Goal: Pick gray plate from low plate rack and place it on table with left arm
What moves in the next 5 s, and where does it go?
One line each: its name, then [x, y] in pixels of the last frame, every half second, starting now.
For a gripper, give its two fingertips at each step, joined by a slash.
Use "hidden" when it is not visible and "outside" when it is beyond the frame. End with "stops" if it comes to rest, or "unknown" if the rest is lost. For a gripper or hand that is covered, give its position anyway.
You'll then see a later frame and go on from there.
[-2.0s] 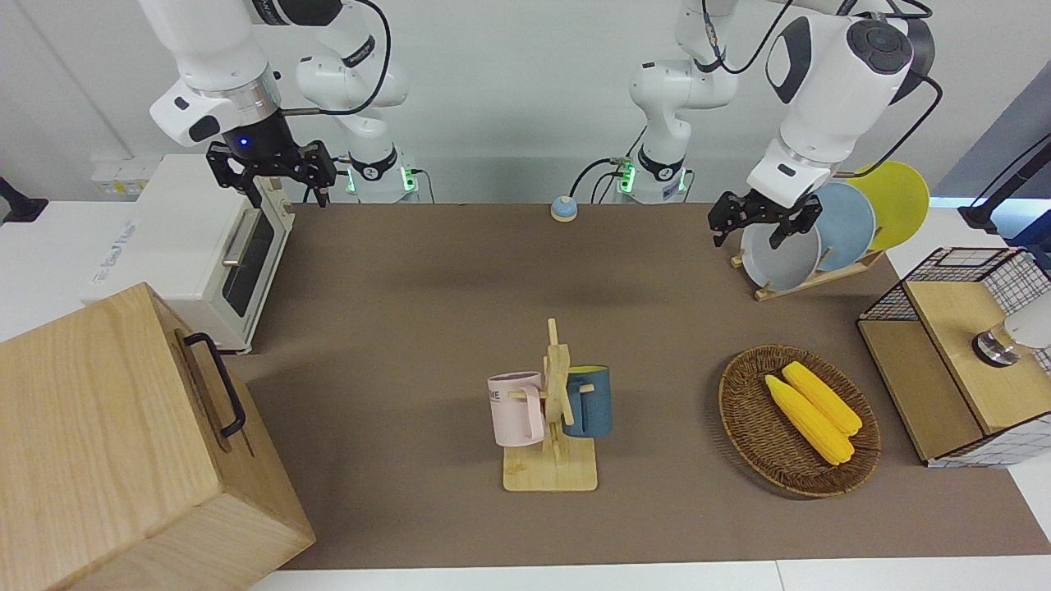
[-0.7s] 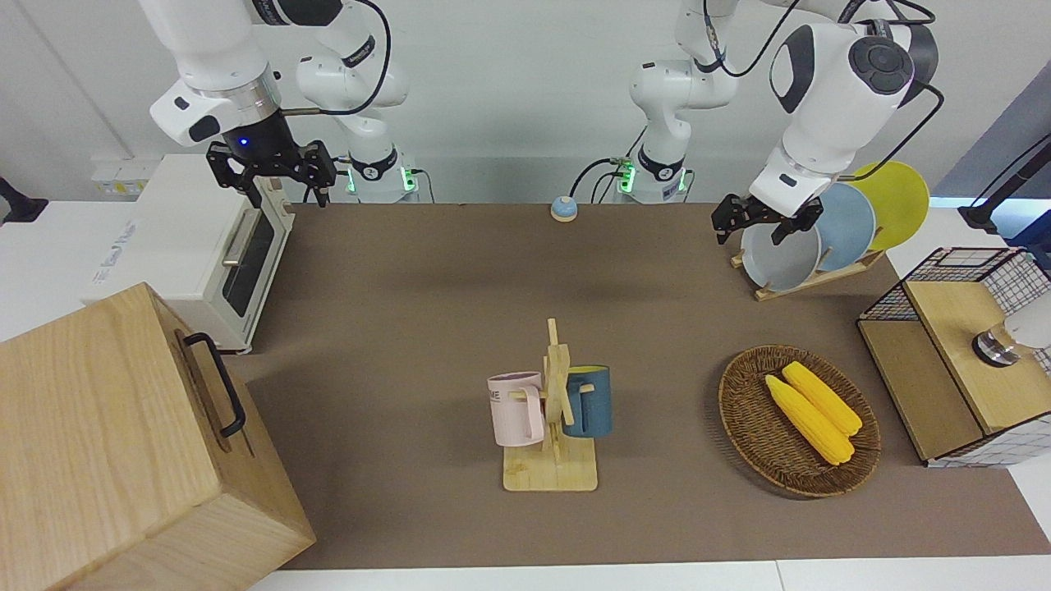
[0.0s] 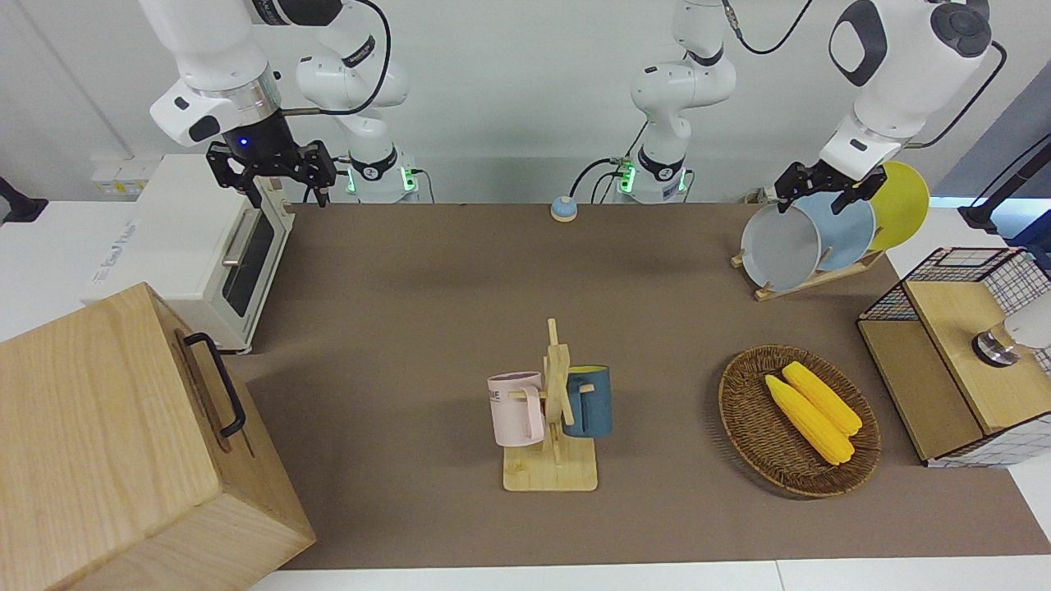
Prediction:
gray plate: [782, 248] [782, 248] [782, 248] [782, 248] [781, 247] [781, 246] [780, 245] [781, 241] [785, 234] [769, 221] [740, 207]
robot's left gripper: [782, 209]/[831, 210] [794, 197]/[842, 196] [785, 210]/[831, 208] [782, 221]/[828, 218] [781, 230]/[827, 227] [782, 233]/[821, 231] [797, 235]/[800, 235] [796, 234]/[800, 234] [803, 219]/[807, 218] [803, 199]/[807, 198] [767, 193]/[771, 193]

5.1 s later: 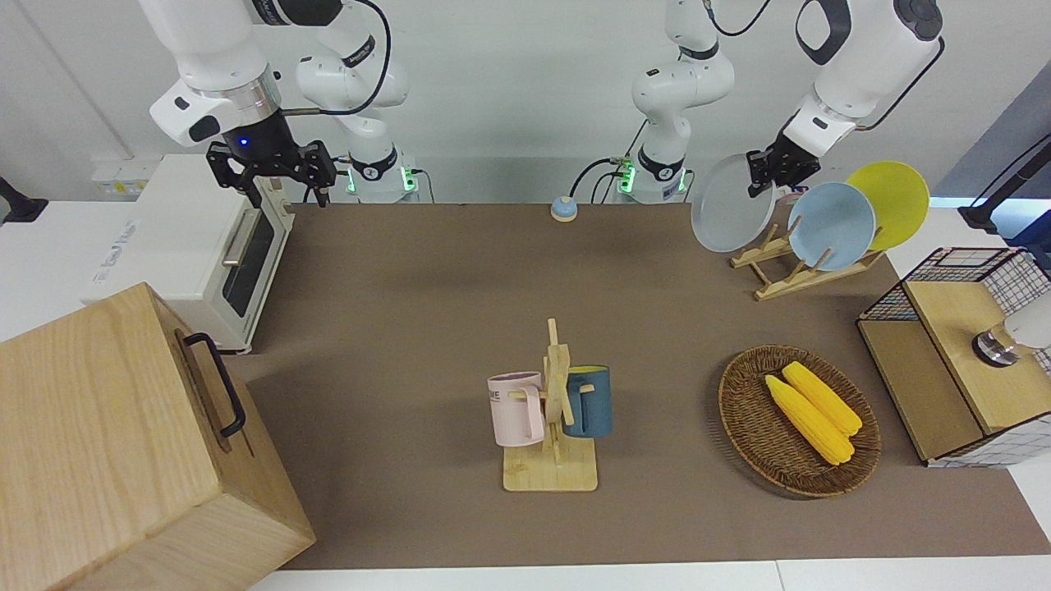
gray plate: [732, 204] [711, 215] [689, 227] [670, 238] [663, 244] [656, 252] [652, 259] [649, 264] stops
robot's left gripper: [753, 193]/[756, 193] [711, 202]/[714, 203] [697, 223]/[699, 224] [689, 237]/[691, 238] [678, 246]/[680, 247] [674, 257]/[676, 258] [670, 258]/[679, 263] [668, 252]/[693, 267] [677, 254]/[705, 269] [703, 247]/[742, 256] [729, 233]/[774, 230]

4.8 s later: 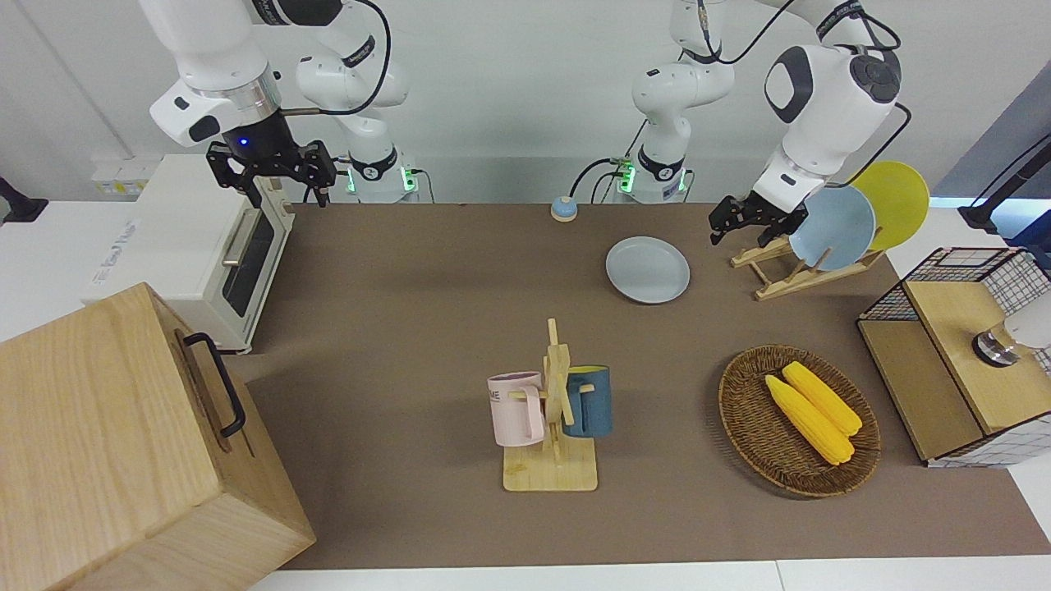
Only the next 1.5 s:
robot's left gripper: [717, 240]/[761, 242] [742, 230]/[787, 226] stops

